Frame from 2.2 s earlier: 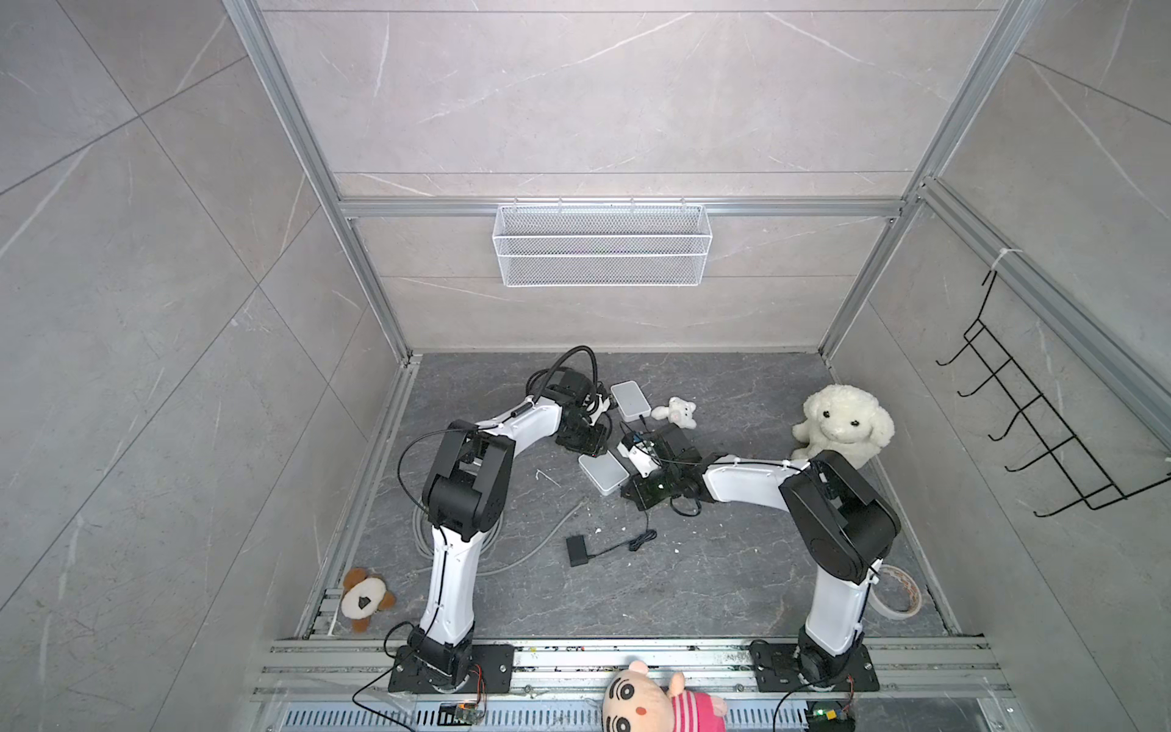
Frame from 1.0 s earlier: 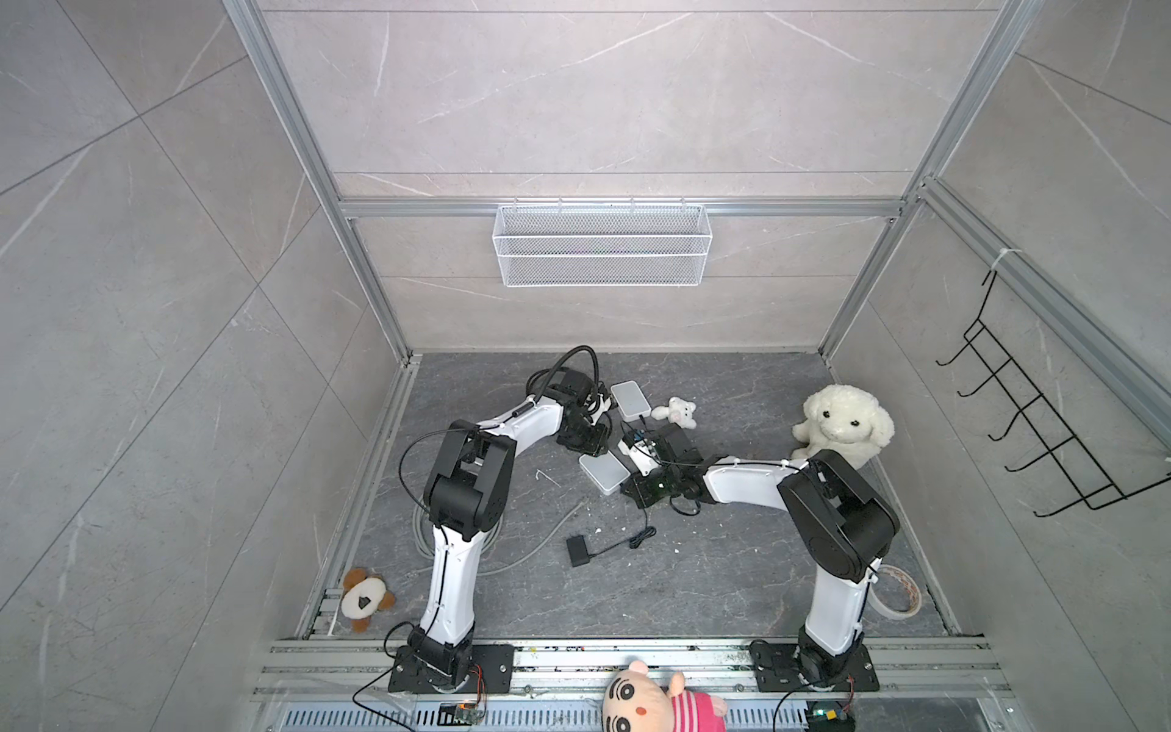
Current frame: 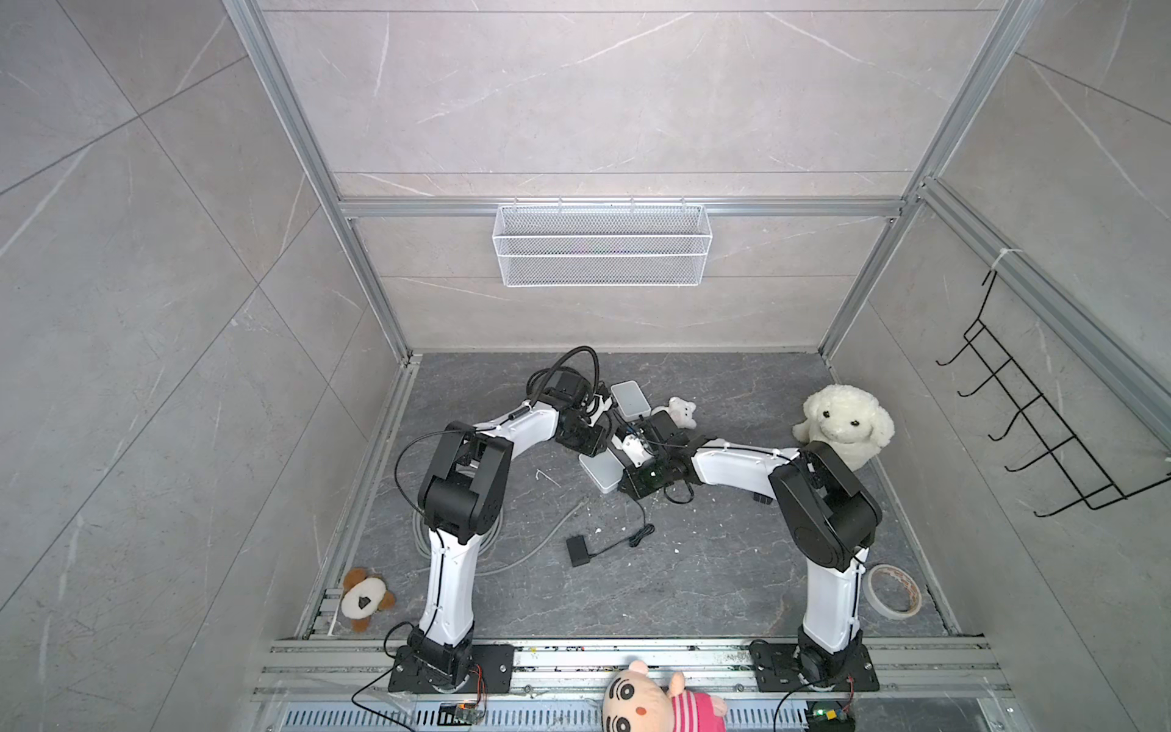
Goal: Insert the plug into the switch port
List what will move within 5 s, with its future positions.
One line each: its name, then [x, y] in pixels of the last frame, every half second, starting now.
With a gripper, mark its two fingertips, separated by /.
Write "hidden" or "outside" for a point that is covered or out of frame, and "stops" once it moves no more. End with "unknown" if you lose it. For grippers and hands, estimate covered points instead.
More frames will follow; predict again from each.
robot's left gripper: [597, 451]/[607, 454] [593, 448]/[605, 451] [591, 448]/[604, 451] [591, 449]/[604, 451] [591, 449]/[604, 451] [591, 451]/[603, 453] [589, 448]/[601, 450] [588, 446]/[601, 448] [587, 459]/[605, 461] [563, 479]/[581, 482] [566, 510]/[583, 515]
robot's right gripper: [620, 486]/[623, 484] [625, 470]/[634, 466] [629, 489]/[637, 484] [625, 492]/[632, 488] [625, 492]/[626, 491] [624, 491]/[626, 490] [621, 485]/[623, 484] [618, 476]/[624, 473] [624, 470]/[633, 465] stops

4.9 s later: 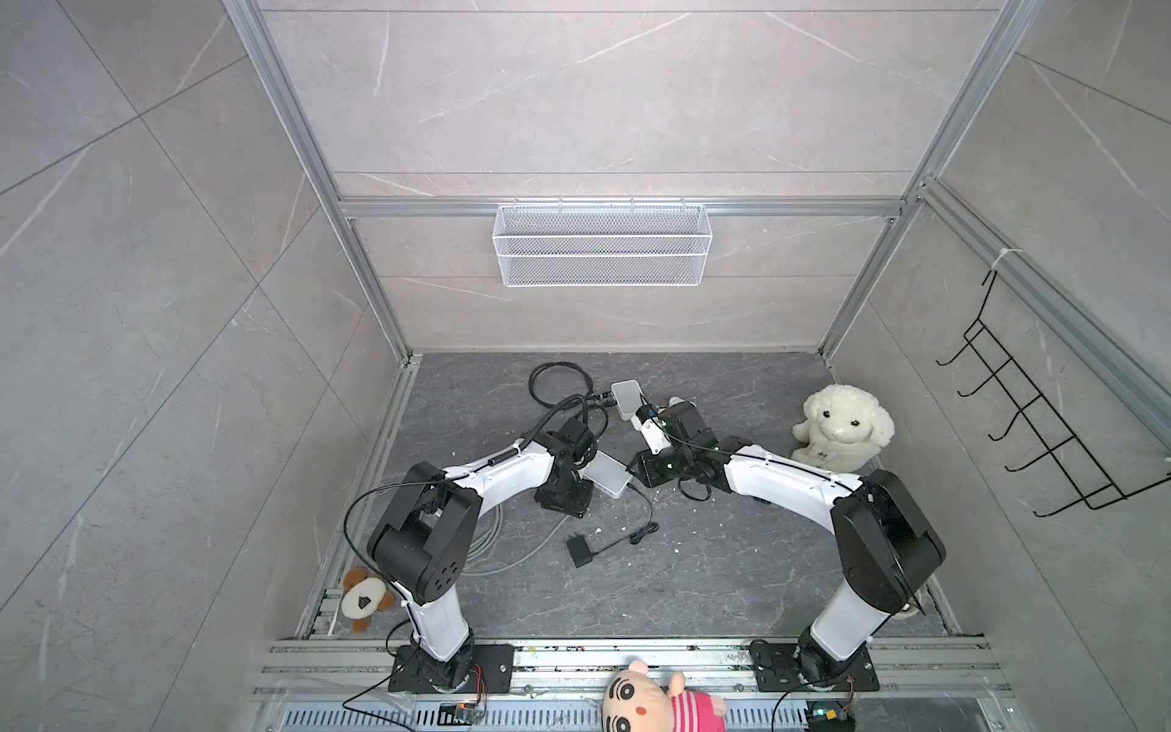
robot's left gripper: [565, 507]/[583, 512] [571, 509]/[577, 511] [588, 495]/[591, 497] [594, 497]/[597, 498] [592, 503]/[594, 504] [591, 503]/[593, 504] [588, 501]/[591, 502] [574, 499]/[589, 505] [570, 493]/[587, 498] [580, 497]/[594, 500] [593, 507]/[594, 507]
robot's right gripper: [629, 469]/[640, 465] [624, 474]/[635, 471] [607, 472]/[616, 474] [598, 467]/[605, 472] [598, 475]/[605, 479] [595, 479]/[601, 484] stops

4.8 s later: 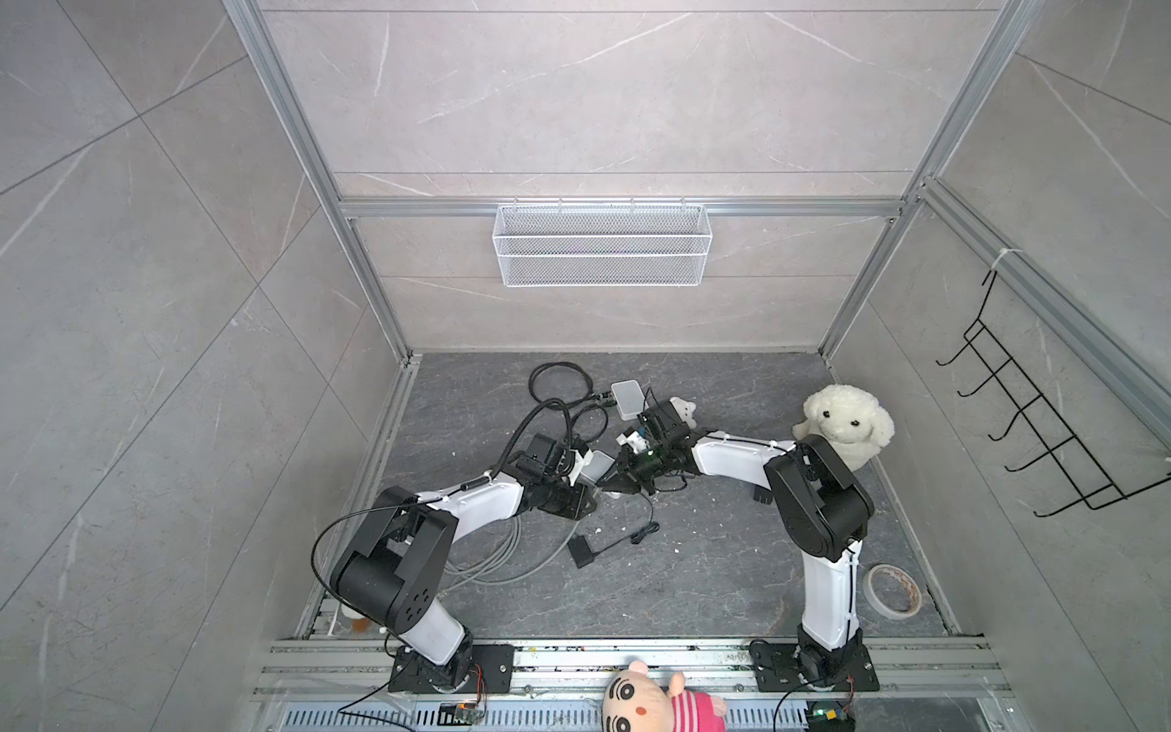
robot's left gripper: [586, 505]/[594, 507] [595, 507]/[596, 507] [605, 504]/[606, 504] [602, 503]/[603, 503] [601, 499]/[602, 499] [601, 498]/[602, 498] [601, 498]/[602, 498] [596, 498]/[602, 498] [590, 479]/[602, 485] [598, 490]/[608, 494] [602, 496]/[608, 499]
robot's right gripper: [598, 485]/[602, 488] [599, 481]/[607, 488] [613, 471]/[618, 478] [609, 463]/[611, 468] [603, 470]/[605, 475] [602, 470]/[604, 476] [602, 467]/[603, 471] [605, 476]/[607, 478] stops

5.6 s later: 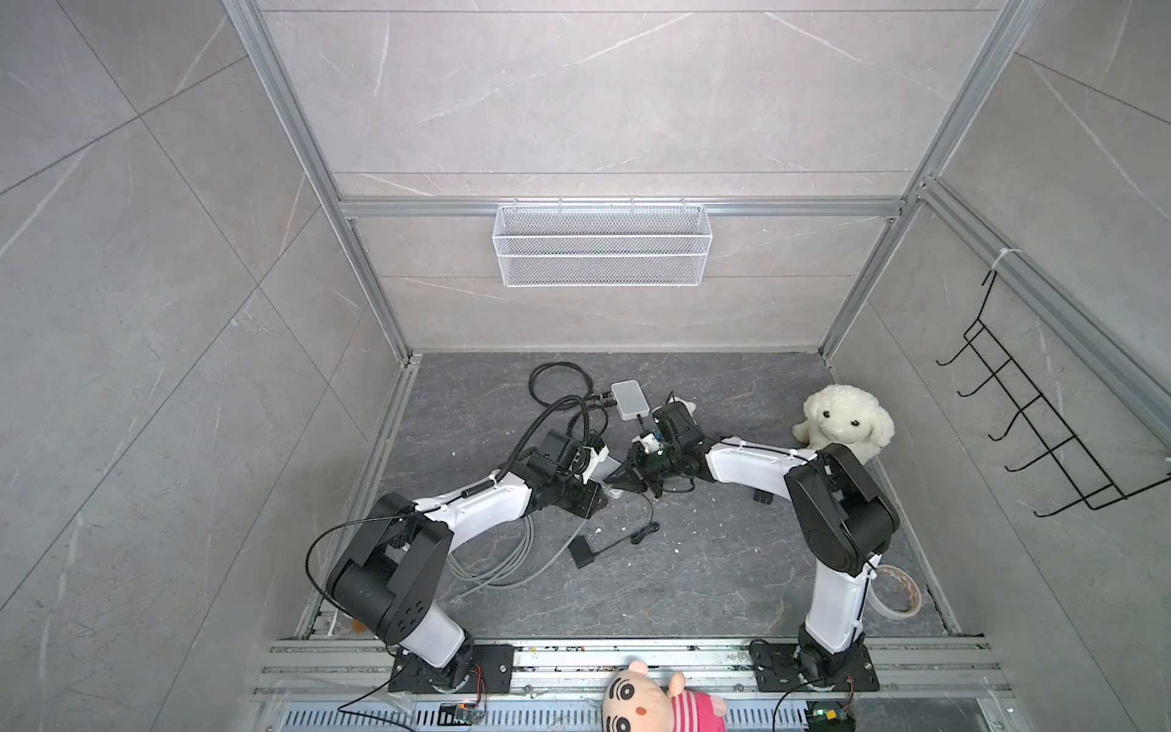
robot's left gripper: [597, 498]/[604, 502] [598, 494]/[603, 496] [601, 492]/[602, 492] [596, 499]/[598, 500] [594, 501]/[595, 501] [594, 501]/[596, 502] [593, 502]/[595, 503] [594, 500]/[595, 501] [594, 500]/[595, 500] [581, 500]/[583, 501] [571, 498]/[573, 498]
robot's right gripper: [607, 482]/[609, 484] [606, 479]/[608, 482] [605, 477]/[608, 480] [606, 472]/[613, 481] [606, 473]/[612, 480] [600, 475]/[605, 482] [600, 478]/[607, 485] [600, 481]/[606, 487] [600, 482]/[604, 485] [601, 468]/[610, 474] [610, 454]/[621, 456]

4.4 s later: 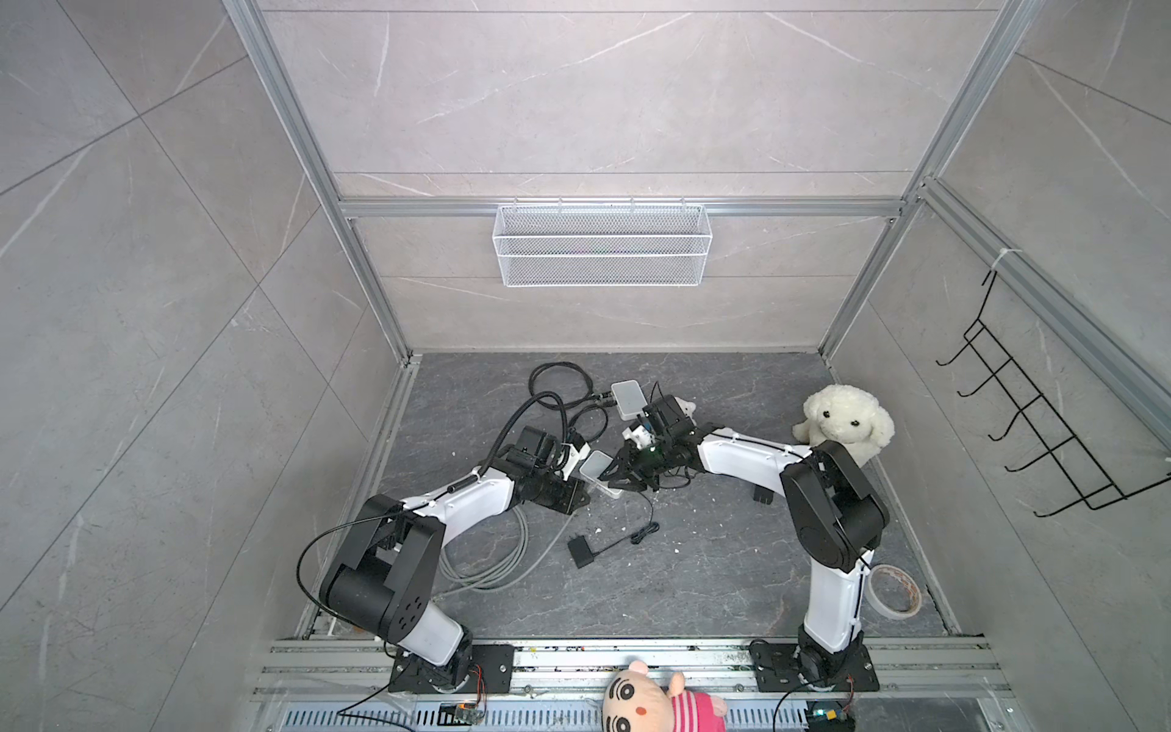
robot's right gripper: [601, 477]/[609, 484] [609, 452]/[620, 455] [608, 460]/[619, 460] [613, 462]/[624, 460] stops

